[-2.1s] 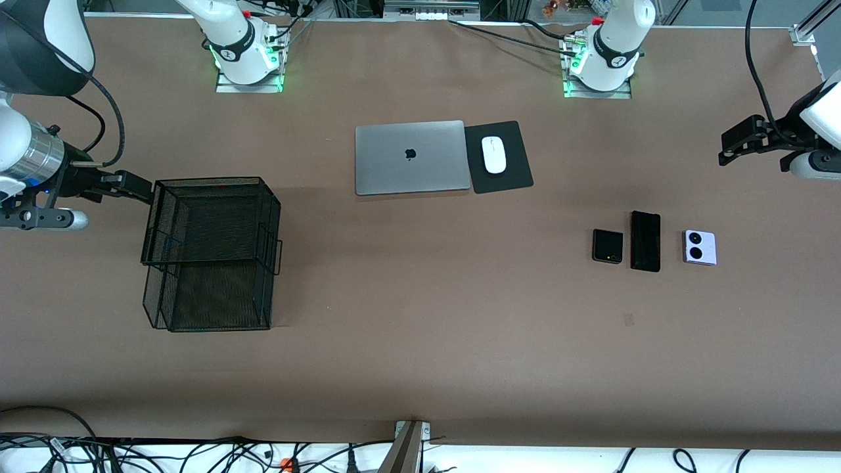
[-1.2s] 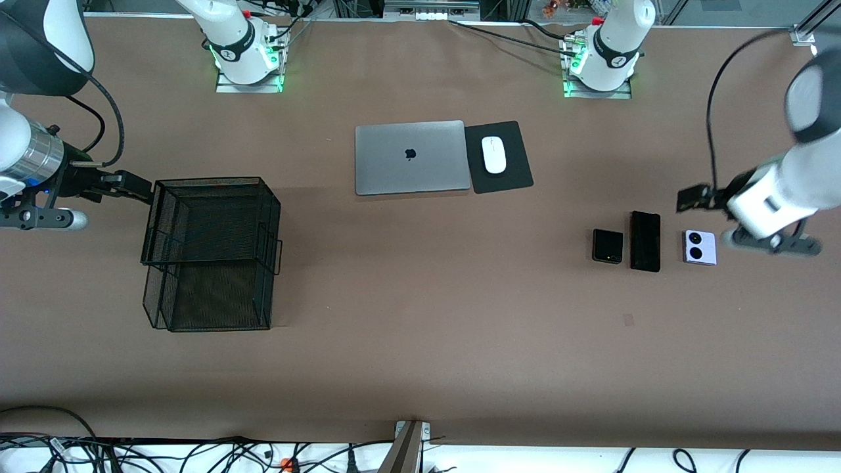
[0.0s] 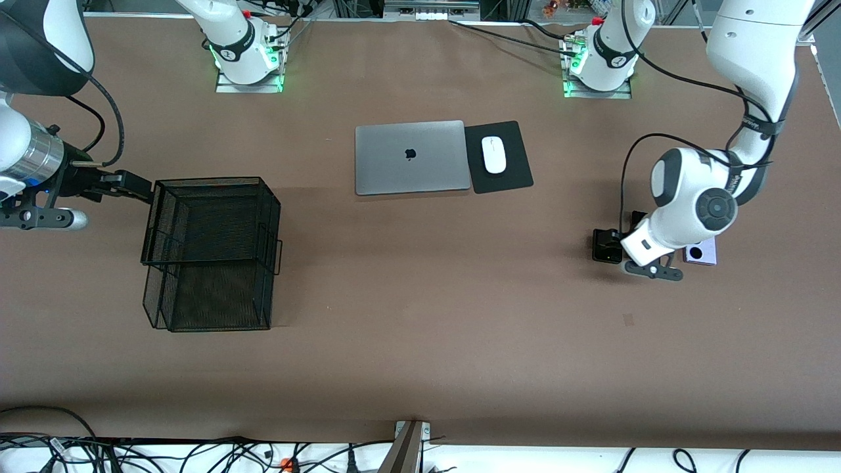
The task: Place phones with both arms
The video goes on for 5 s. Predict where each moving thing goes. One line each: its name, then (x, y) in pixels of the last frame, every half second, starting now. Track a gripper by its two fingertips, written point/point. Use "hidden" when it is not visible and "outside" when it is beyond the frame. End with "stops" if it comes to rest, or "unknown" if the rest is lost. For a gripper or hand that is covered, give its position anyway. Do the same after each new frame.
small square black phone: (607, 246) (607, 246) (607, 246) (607, 246) (607, 246) (608, 253) hidden hidden hidden (399, 255) (399, 255)
robot's left gripper: (602, 246)/(636, 252) (589, 242)/(622, 250) (589, 244)/(622, 252) (588, 245)/(621, 253) (592, 248)/(620, 254) (595, 253)/(624, 258) (542, 265)/(571, 264) (450, 268)/(479, 266) (407, 277)/(436, 276) (385, 257)/(413, 258) (382, 260)/(416, 259)

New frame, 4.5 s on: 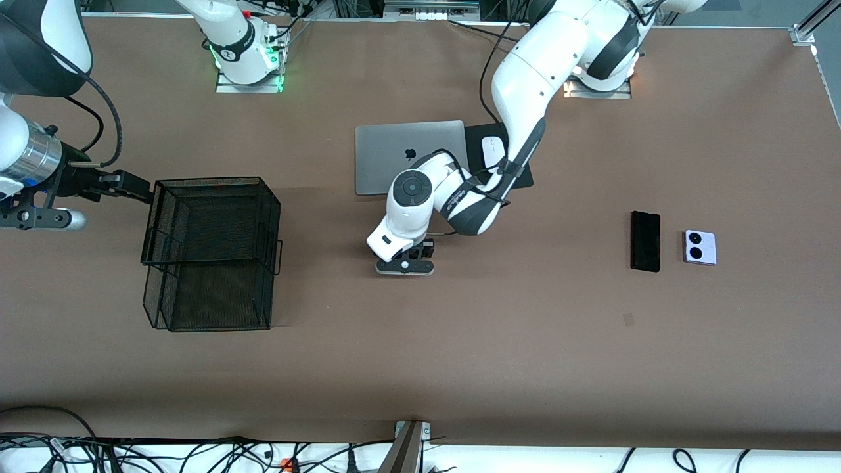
small square black phone: (399, 255) (399, 255) (399, 255) (399, 255) (399, 255) (399, 255) (399, 255) (399, 255) (399, 255) (399, 255) (350, 249)
robot's left gripper: (385, 257)/(413, 258) (382, 259)/(415, 259) (432, 274)/(469, 268) (544, 280)/(585, 278) (619, 266)/(659, 275) (649, 249)/(685, 260) (642, 244)/(676, 254) (630, 242)/(663, 251) stops
robot's right gripper: (102, 198)/(149, 200) (102, 198)/(149, 200) (103, 198)/(150, 200) (195, 209)/(239, 212) (325, 234)/(366, 235) (367, 251)/(404, 251) (375, 255)/(410, 255) (380, 260)/(414, 258) (382, 260)/(416, 257) (386, 261)/(414, 259) (376, 265)/(405, 265)

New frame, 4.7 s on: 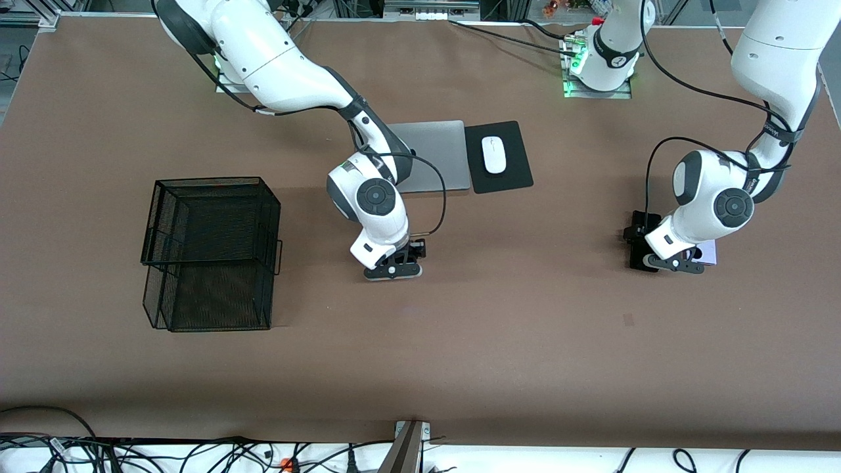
small square black phone: (399, 255) (320, 246) (240, 237) (183, 215) (181, 201) (183, 208) (185, 212) stops
long black smartphone: (645, 240) (647, 240) (648, 240) (651, 241) (610, 253) (540, 257) (480, 254) (428, 253) (419, 260) stops
robot's left gripper: (628, 241)/(661, 247) (631, 242)/(658, 247) (632, 241)/(659, 246) (634, 242)/(662, 246) (606, 255)/(636, 258) (525, 260)/(555, 261) (464, 257)/(493, 257) (406, 250)/(434, 248) (401, 264)/(429, 260) (399, 270)/(431, 266) (406, 269)/(440, 262)
robot's right gripper: (385, 262)/(413, 260) (349, 263)/(380, 266) (222, 250)/(260, 250) (162, 219)/(196, 217) (164, 199)/(195, 198) (167, 212)/(198, 211) (168, 216)/(199, 215) (164, 216)/(202, 215) (152, 220)/(192, 220) (143, 221)/(185, 220) (156, 225)/(198, 222)

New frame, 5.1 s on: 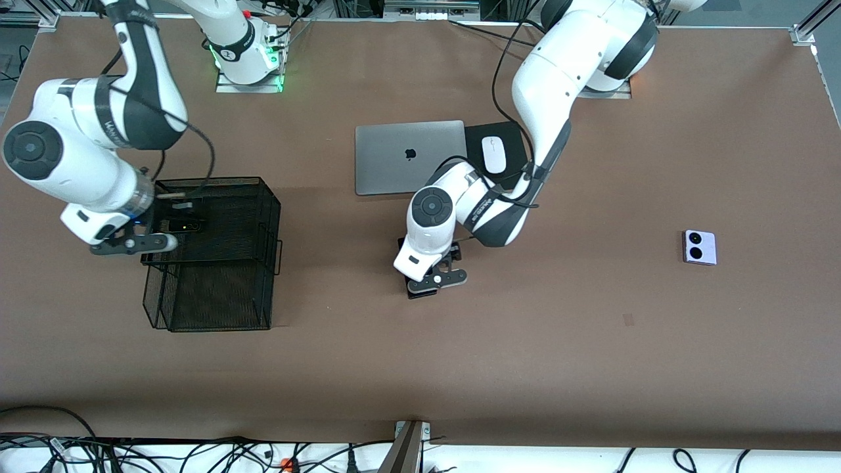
long black smartphone: (417, 265) (417, 265) (417, 265) (417, 265) (417, 265) (417, 265) (417, 265) (418, 266) (419, 268) (381, 272) (289, 265)
robot's left gripper: (409, 269)/(443, 262) (479, 265)/(517, 263) (573, 257)/(614, 261) (627, 262)/(667, 269) (684, 250)/(722, 263) (696, 247)/(733, 259) (686, 248)/(721, 257) (688, 247)/(723, 254) (687, 248)/(721, 253) (680, 249)/(715, 254) (678, 250)/(712, 255)
robot's right gripper: (161, 225)/(204, 222) (271, 242)/(312, 240) (369, 269)/(405, 261) (389, 277)/(423, 268) (400, 271)/(433, 262) (403, 269)/(435, 260) (403, 269)/(435, 260) (402, 270)/(434, 260) (405, 272)/(432, 263) (375, 274)/(405, 268) (264, 263)/(302, 260)

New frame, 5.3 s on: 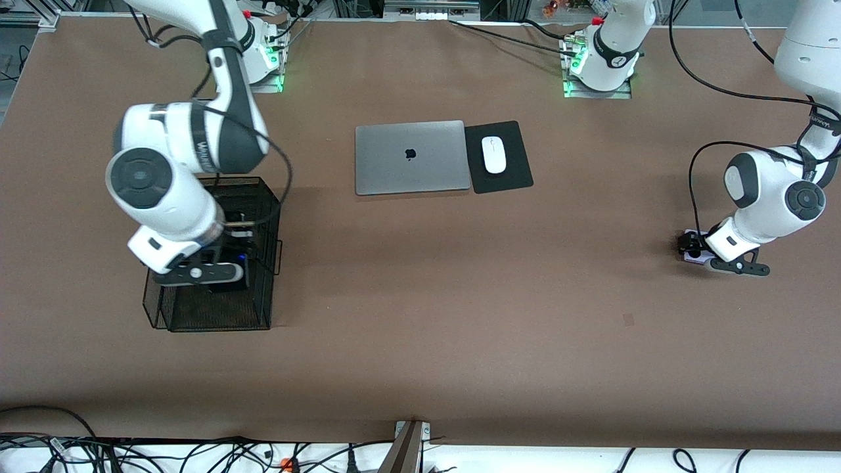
long black smartphone: (226, 255) (212, 211) (218, 214) (223, 221) (224, 222) (225, 222) (225, 222) (225, 222) (225, 222) hidden (225, 222)
lavender flip phone: (699, 247) (698, 248) (672, 260) (566, 265) hidden hidden hidden hidden hidden (419, 263) (419, 263)
robot's left gripper: (681, 251)/(710, 255) (681, 251)/(711, 256) (655, 265)/(686, 268) (546, 271)/(577, 271) (445, 265)/(475, 261) (401, 267)/(431, 263) (403, 269)/(433, 266) (400, 267)/(434, 264) (430, 265)/(466, 260) (532, 271)/(572, 265) (641, 258)/(689, 254)
robot's right gripper: (208, 251)/(246, 249) (197, 209)/(229, 209) (205, 213)/(236, 213) (208, 221)/(239, 221) (210, 224)/(241, 224) (207, 227)/(245, 228) (199, 229)/(239, 229) (197, 229)/(238, 229) (196, 231)/(238, 230) (291, 248)/(332, 251) (387, 270)/(423, 268)

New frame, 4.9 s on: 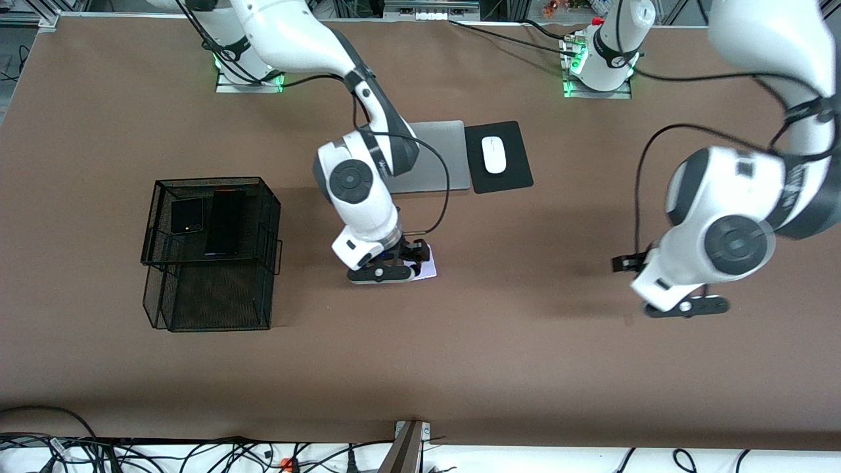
lavender flip phone: (419, 263) (419, 263) (419, 263) (419, 263) (419, 263) (417, 264) hidden (204, 288) stops
robot's left gripper: (625, 264)/(672, 260) (685, 225)/(738, 224) (702, 192)/(760, 192) (699, 169)/(753, 172) (702, 170)/(756, 172) (705, 174)/(759, 175) (710, 175)/(764, 176) (711, 176)/(765, 176) (700, 174)/(754, 176) stops
robot's right gripper: (381, 267)/(418, 265) (396, 276)/(431, 272) (401, 272)/(435, 267) (401, 274)/(434, 268) (401, 274)/(434, 269) (404, 274)/(433, 269) (355, 281)/(389, 277) (219, 298)/(258, 293) (180, 289)/(214, 286) (184, 291)/(217, 289) (184, 299)/(218, 297)

